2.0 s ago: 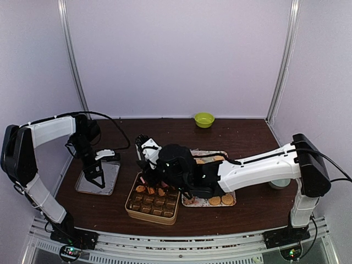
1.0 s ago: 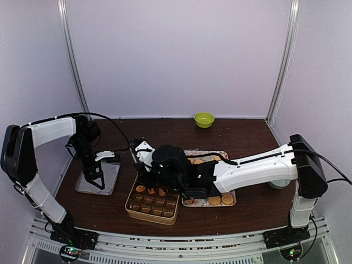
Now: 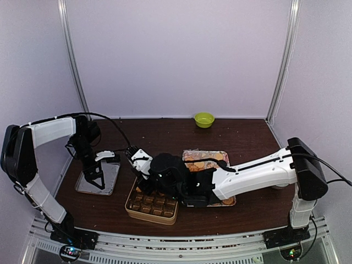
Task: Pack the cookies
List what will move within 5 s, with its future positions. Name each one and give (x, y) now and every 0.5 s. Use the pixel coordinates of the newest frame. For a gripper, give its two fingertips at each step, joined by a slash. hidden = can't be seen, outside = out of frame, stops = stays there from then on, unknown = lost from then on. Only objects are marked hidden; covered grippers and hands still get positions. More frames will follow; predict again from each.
white-handled metal tongs: (141, 169) (143, 166) (144, 166) (144, 168) (145, 169) (146, 169) (146, 169) (145, 169) (160, 163) (163, 147) (157, 129)
robot's left gripper: (101, 178)/(103, 189) (101, 178)/(103, 189) (101, 178)/(103, 189) (102, 178)/(104, 189) (103, 179)/(105, 189) (105, 178)/(107, 187) (106, 176)/(108, 186) (106, 176)/(108, 186) (106, 174)/(108, 184) (111, 158)/(113, 169) (123, 134)/(121, 157)
robot's right gripper: (133, 168)/(135, 166) (136, 160)/(138, 158) (132, 160)/(136, 156) (136, 170)/(141, 165) (137, 170)/(142, 165) (139, 170)/(145, 165) (137, 171)/(143, 164) (136, 169)/(140, 165) (151, 163)/(155, 160) (169, 140)/(172, 138) (152, 121)/(156, 119)

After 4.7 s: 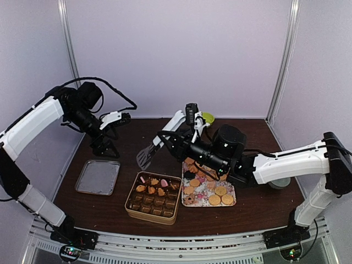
white-handled metal tongs: (161, 139) (154, 121) (149, 120) (149, 116) (150, 115) (151, 114) (152, 126) (154, 142) (152, 152) (148, 159) (145, 163)
robot's left gripper: (119, 139)/(119, 157) (130, 132)/(130, 157) (135, 122)/(138, 146) (134, 125)/(137, 141) (134, 122)/(137, 133) (133, 123)/(136, 134) (130, 117)/(137, 144) (110, 136)/(116, 158) (103, 153)/(110, 169) stops
robot's right gripper: (159, 132)/(162, 130) (151, 113)/(155, 112) (145, 116)/(150, 114) (144, 112)/(150, 110) (145, 107)/(152, 106) (147, 106)/(154, 105) (148, 110)/(154, 109) (153, 130)/(160, 127) (142, 154)/(149, 148) (139, 159)/(145, 154) (138, 160)/(144, 155)

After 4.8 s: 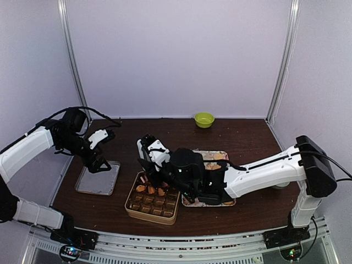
white-handled metal tongs: (146, 162) (144, 164) (143, 166) (144, 162) (146, 158) (141, 146) (137, 134) (136, 130) (136, 130) (139, 133) (143, 132)
robot's left gripper: (102, 153)/(110, 168) (101, 152)/(109, 168) (101, 153)/(109, 168) (102, 152)/(110, 168) (110, 148)/(115, 164) (122, 136)/(128, 157) (126, 132)/(133, 149) (128, 137)/(132, 147) (130, 140)/(132, 146) (129, 143)/(130, 148) (132, 140)/(133, 144)
robot's right gripper: (139, 160)/(145, 155) (136, 162)/(142, 157) (136, 164)/(143, 159) (138, 163)/(145, 159) (138, 155)/(146, 151) (132, 126)/(140, 124) (131, 124)/(139, 122) (131, 123)/(139, 121) (130, 123)/(140, 121) (136, 131)/(150, 127) (147, 128)/(155, 123)

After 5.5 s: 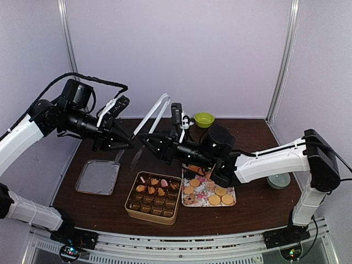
white-handled metal tongs: (146, 130) (146, 123) (139, 114) (137, 112) (136, 110) (138, 110) (142, 116) (143, 116) (143, 118) (143, 122) (143, 126)
robot's left gripper: (134, 141)/(134, 145) (130, 129)/(132, 145) (127, 131)/(131, 143) (126, 132)/(128, 136) (123, 127)/(128, 137) (124, 130)/(124, 130) (123, 135)/(123, 135) (122, 135)/(122, 135) (122, 133)/(123, 135) (117, 133)/(119, 157) (121, 146)/(112, 164)
robot's right gripper: (139, 135)/(142, 132) (142, 133)/(145, 131) (133, 119)/(137, 117) (133, 119)/(137, 117) (130, 118)/(135, 116) (133, 118)/(138, 117) (141, 124)/(146, 123) (146, 126)/(151, 124) (144, 124)/(149, 122) (155, 131)/(158, 128) (144, 133)/(145, 128)

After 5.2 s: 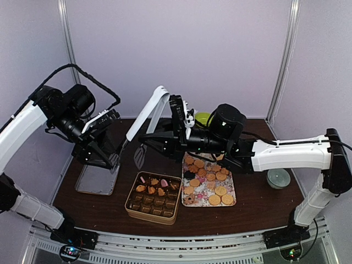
white-handled metal tongs: (143, 128) (140, 127) (141, 128) (143, 129) (143, 130) (143, 132) (143, 134) (144, 137) (145, 140) (148, 143) (149, 147)
robot's left gripper: (120, 156)/(112, 167) (115, 165)/(115, 165) (115, 164)/(115, 164) (118, 161)/(118, 161) (119, 163)/(119, 163) (119, 164)/(119, 164) (118, 165)/(118, 165) (117, 168)/(117, 168) (118, 165)/(116, 168) (110, 137)/(113, 155) (100, 148)/(106, 164)
robot's right gripper: (138, 136)/(139, 132) (132, 136)/(134, 123) (147, 144)/(148, 125) (140, 138)/(142, 125) (136, 130)/(140, 123) (138, 134)/(143, 124) (145, 128)/(150, 117) (139, 134)/(142, 125) (138, 132)/(141, 126) (147, 138)/(153, 134) (143, 141)/(150, 138)

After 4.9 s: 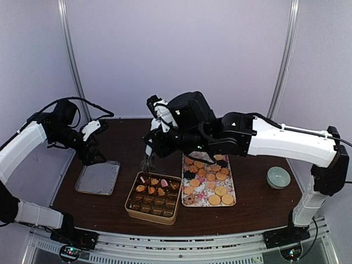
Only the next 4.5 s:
white-handled metal tongs: (151, 146) (147, 154) (148, 160) (156, 162) (156, 168) (157, 173) (156, 174) (155, 175) stops
gold compartment cookie tin: (154, 198) (154, 198) (155, 199) (158, 201) (162, 203) (166, 204) stops
robot's left gripper: (99, 144)/(106, 160) (109, 170)/(107, 189) (123, 189)/(120, 196) (133, 199)/(131, 202) (134, 188)/(131, 196) (115, 170)/(112, 193) (110, 163)/(110, 187) stops
robot's right gripper: (145, 139)/(153, 135) (139, 154)/(147, 150) (142, 155)/(150, 152) (150, 155)/(158, 152) (153, 161)/(161, 158) (152, 167)/(159, 163) (151, 167)/(158, 163) (148, 167)/(155, 164) stops

